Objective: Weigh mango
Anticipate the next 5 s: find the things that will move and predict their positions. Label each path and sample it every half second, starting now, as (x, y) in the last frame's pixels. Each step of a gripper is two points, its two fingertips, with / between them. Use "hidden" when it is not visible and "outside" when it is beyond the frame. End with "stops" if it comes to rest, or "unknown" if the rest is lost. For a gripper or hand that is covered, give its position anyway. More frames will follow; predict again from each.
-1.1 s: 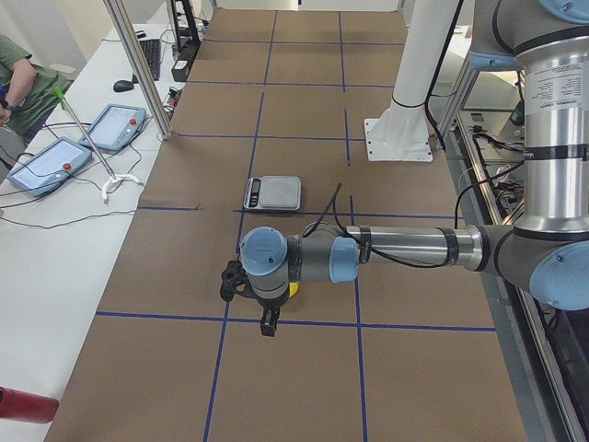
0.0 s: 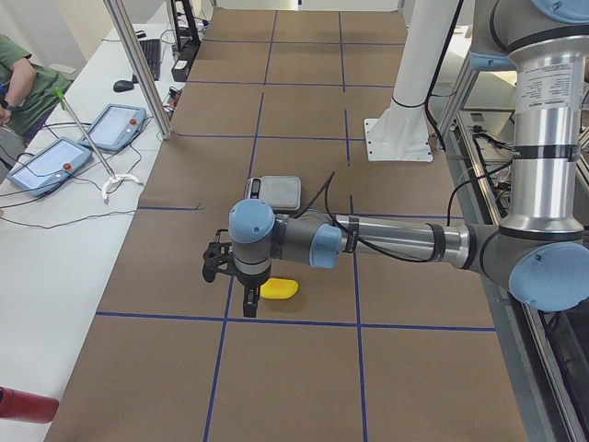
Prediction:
yellow mango: (278, 289) (278, 289) (278, 289) (279, 277) (280, 266) (281, 255) (274, 221) (265, 185) (270, 186) (274, 186) (275, 186)
black robot gripper: (249, 317)/(253, 299) (260, 310)/(263, 293) (270, 303)/(273, 287) (272, 292)/(275, 275) (275, 280)/(277, 264) (278, 268)/(280, 252) (273, 233)/(273, 219) (265, 195)/(264, 183) (269, 195)/(268, 183) (273, 195)/(273, 182) (256, 192)/(257, 180)

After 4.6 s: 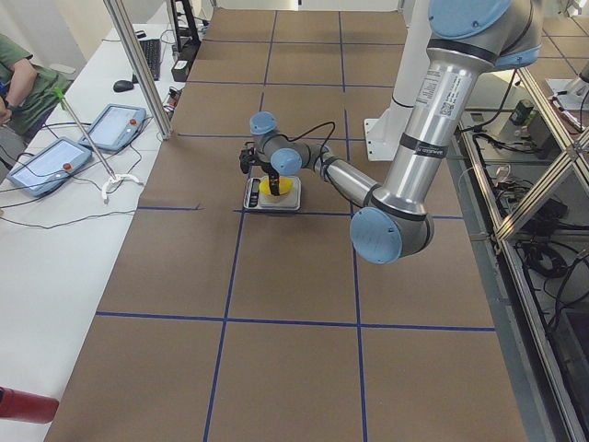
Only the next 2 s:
black robot gripper: (274, 195)/(274, 182) (250, 191)/(251, 179) (229, 252)/(235, 238) (231, 300)/(238, 284) (240, 337)/(247, 320)

